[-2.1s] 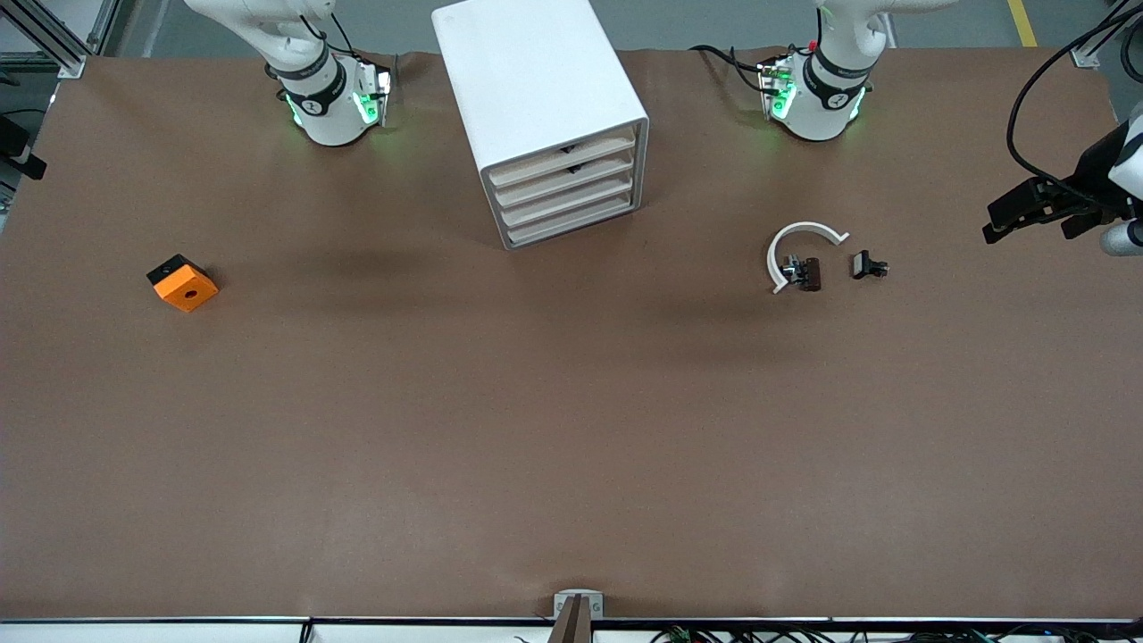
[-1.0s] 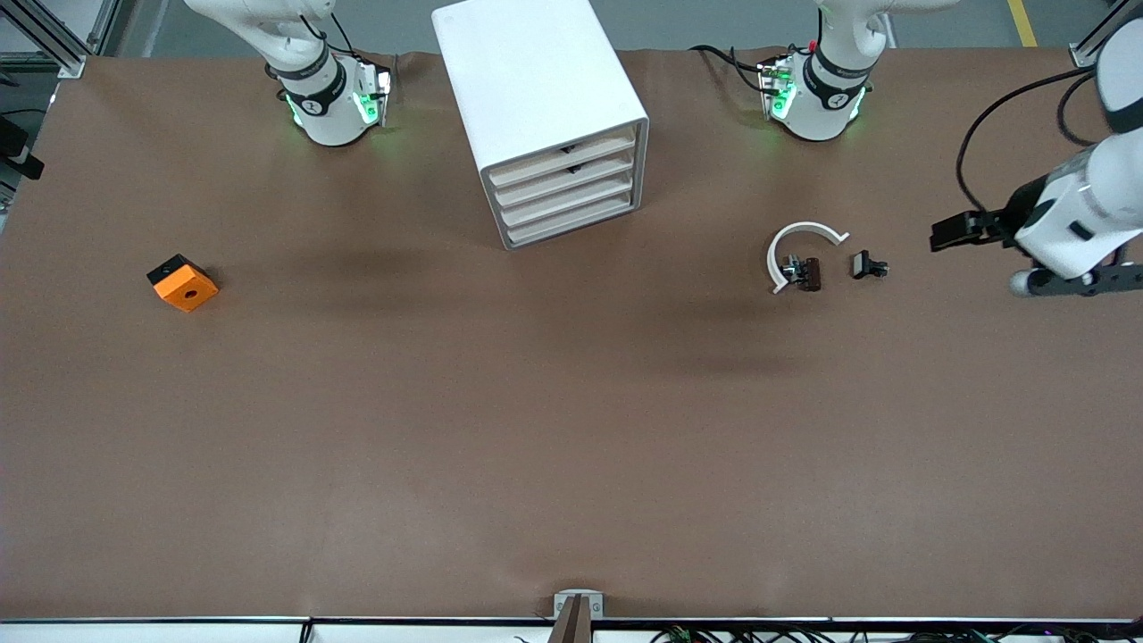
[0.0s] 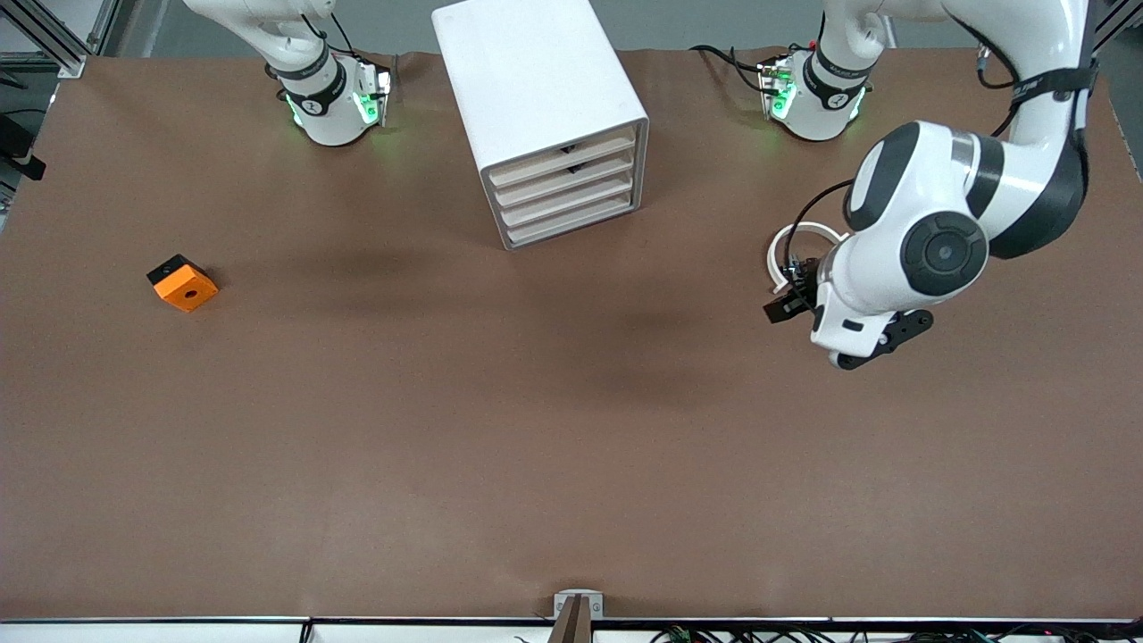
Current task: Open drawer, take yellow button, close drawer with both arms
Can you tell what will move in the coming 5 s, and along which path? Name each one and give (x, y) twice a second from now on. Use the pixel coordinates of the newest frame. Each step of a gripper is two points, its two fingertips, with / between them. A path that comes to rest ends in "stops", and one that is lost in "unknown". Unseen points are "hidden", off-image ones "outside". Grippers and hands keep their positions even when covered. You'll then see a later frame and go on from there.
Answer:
white drawer: (543, 96) (543, 96) (543, 96) (543, 96) (543, 96) (543, 96) (543, 96) (543, 96) (543, 96) (549, 112) (557, 131)
robot's left gripper: (778, 306)/(831, 278) (712, 321)/(744, 275) (654, 281)/(674, 233) (640, 227)/(657, 189) (626, 199)/(636, 173) (619, 175)/(622, 153) (615, 158)/(619, 134) (617, 162)/(617, 139) (611, 143)/(611, 126) (612, 133)/(612, 130) (624, 153)/(624, 151)
robot's right gripper: outside/(39, 173) outside/(37, 175) outside/(32, 177) outside/(40, 175) outside/(40, 174) outside/(39, 174) outside/(29, 177) outside/(65, 217) (27, 257)/(96, 261) (54, 255)/(116, 269) (100, 245)/(155, 270)

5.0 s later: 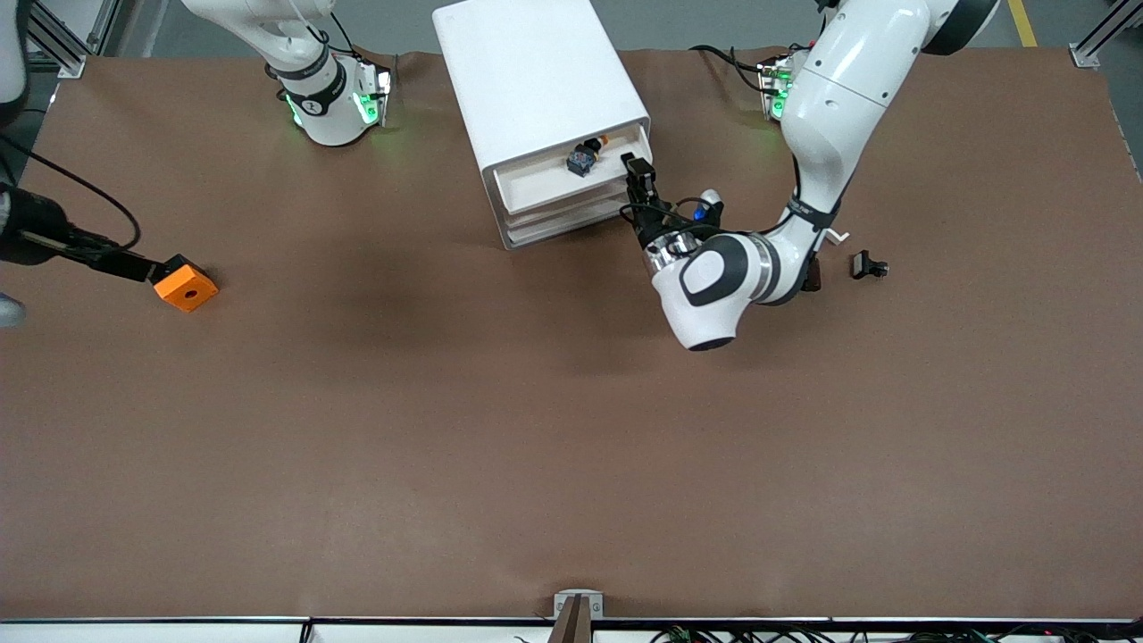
white drawer: (557, 132) (566, 158) (572, 172) stops
yellow button with black body: (586, 155) (599, 180) (603, 194) (602, 197) (602, 197) (602, 197) (602, 197) (602, 197) (598, 197) (583, 200) (422, 210)
robot's left gripper: (624, 154)/(624, 152) (640, 183)/(640, 179) (650, 196)/(650, 190) (650, 218)/(657, 188) (662, 247)/(683, 205) (686, 282)/(720, 244) (685, 332)/(720, 298) (680, 352)/(715, 318) (686, 361)/(721, 328) (689, 364)/(725, 331) (678, 353)/(719, 323)
robot's right gripper: (104, 245)/(159, 271) (238, 230)/(287, 269) (357, 225)/(396, 271) (471, 245)/(501, 292) (542, 224)/(574, 266) (568, 194)/(607, 228) (568, 201)/(608, 233) (572, 203)/(609, 232) (584, 211)/(602, 225) (556, 214)/(576, 230) (404, 240)/(428, 254)

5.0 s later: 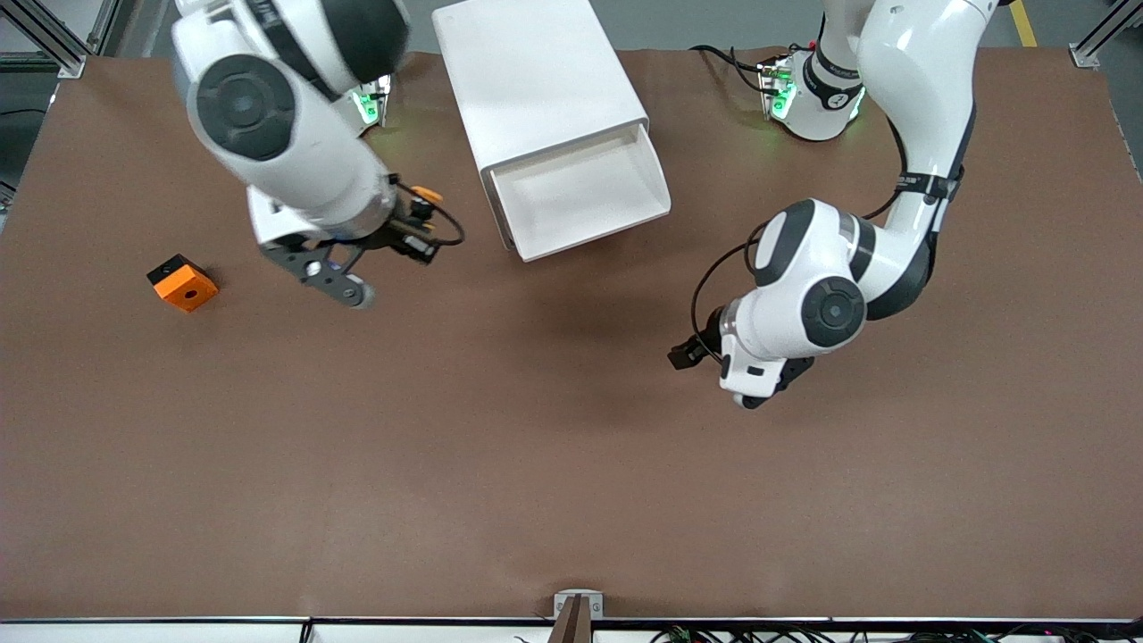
white drawer: (573, 175) (573, 175) (573, 175) (573, 175) (570, 167) (565, 155) (556, 133) (546, 106) (543, 96) stops
yellow button with black body: (416, 211) (328, 261) (241, 311) (173, 354) (187, 359) (195, 359) stops
robot's left gripper: (677, 352)/(718, 323) (640, 320)/(687, 298) (607, 274)/(658, 259) (597, 269)/(648, 257) (577, 248)/(628, 237) (563, 231)/(613, 218) (552, 215)/(601, 202) (538, 195)/(585, 179) (531, 189)/(576, 171) (533, 197)/(578, 178) (593, 262)/(642, 246)
robot's right gripper: (399, 241)/(423, 255) (255, 308)/(281, 316) (163, 361)/(186, 364) (159, 379)/(180, 382) (168, 378)/(188, 381) (178, 378)/(198, 381) (179, 377)/(205, 381) (150, 372)/(195, 379) (75, 332)/(128, 338) (64, 256)/(125, 264) (71, 250)/(134, 255)

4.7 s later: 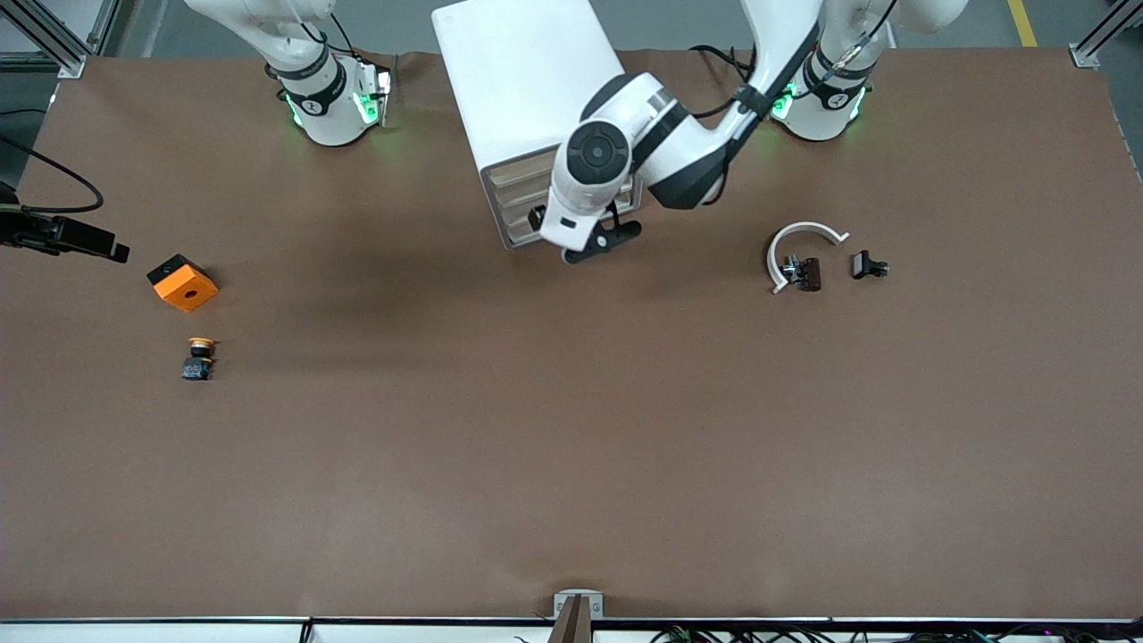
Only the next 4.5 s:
robot's left gripper: (547, 220)/(592, 200) (625, 271)/(677, 259) (734, 306)/(791, 293) (856, 316)/(916, 306) (913, 288)/(977, 282) (945, 259)/(1010, 252) (960, 255)/(1026, 248) (985, 239)/(1057, 232) stops
robot's right gripper: (62, 248)/(124, 255) (69, 250)/(134, 255) (47, 239)/(117, 243) (31, 226)/(106, 228) (13, 197)/(92, 198) (22, 170)/(100, 171) (25, 161)/(102, 162) (24, 150)/(101, 146) (23, 146)/(99, 142) (12, 146)/(89, 141)

